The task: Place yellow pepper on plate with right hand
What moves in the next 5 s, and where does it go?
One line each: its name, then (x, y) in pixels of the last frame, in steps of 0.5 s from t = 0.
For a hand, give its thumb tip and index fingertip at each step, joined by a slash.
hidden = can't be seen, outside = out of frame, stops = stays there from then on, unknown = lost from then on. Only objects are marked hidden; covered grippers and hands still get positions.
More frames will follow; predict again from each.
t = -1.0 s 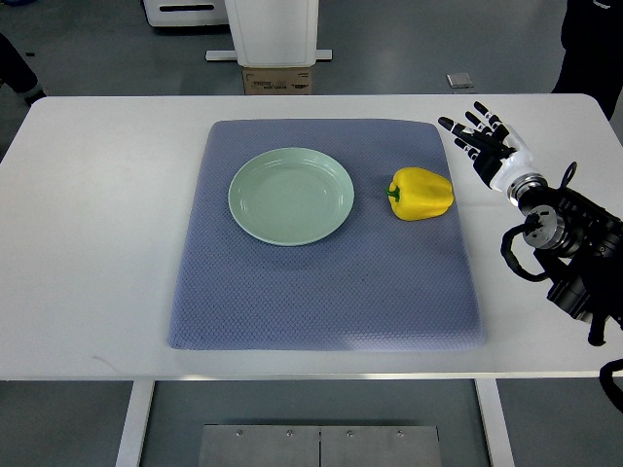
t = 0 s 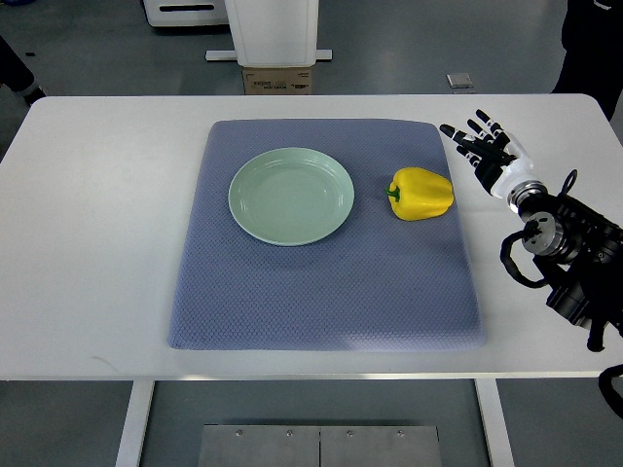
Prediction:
yellow bell pepper: (421, 194) (421, 194) (421, 194) (421, 194) (421, 194) (421, 194) (420, 194) (419, 195) (418, 195) (411, 181) (383, 174)
black and white robot hand: (441, 127)/(478, 111) (428, 118)/(460, 92) (416, 108)/(443, 73) (409, 114)/(428, 69) (411, 145)/(417, 88) (414, 177)/(406, 107) (415, 200)/(398, 127) (413, 208)/(395, 147) (411, 216)/(392, 167) (405, 204)/(385, 157) (378, 197)/(356, 150)

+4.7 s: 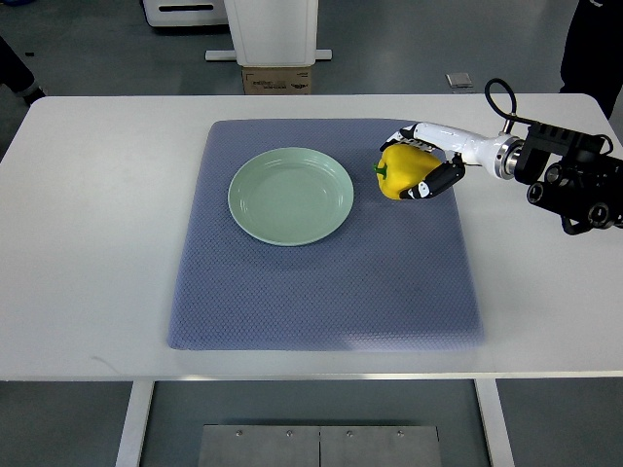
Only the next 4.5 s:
yellow bell pepper: (408, 172) (366, 175) (324, 178) (308, 189) (310, 205) stops
black and white robot hand: (402, 196)/(381, 149) (361, 198)/(339, 151) (320, 201)/(297, 154) (304, 208)/(278, 148) (306, 217)/(274, 137) (279, 188)/(269, 101) (310, 137)/(325, 58) (365, 109)/(392, 54) (422, 112)/(450, 77) (471, 115)/(498, 96)

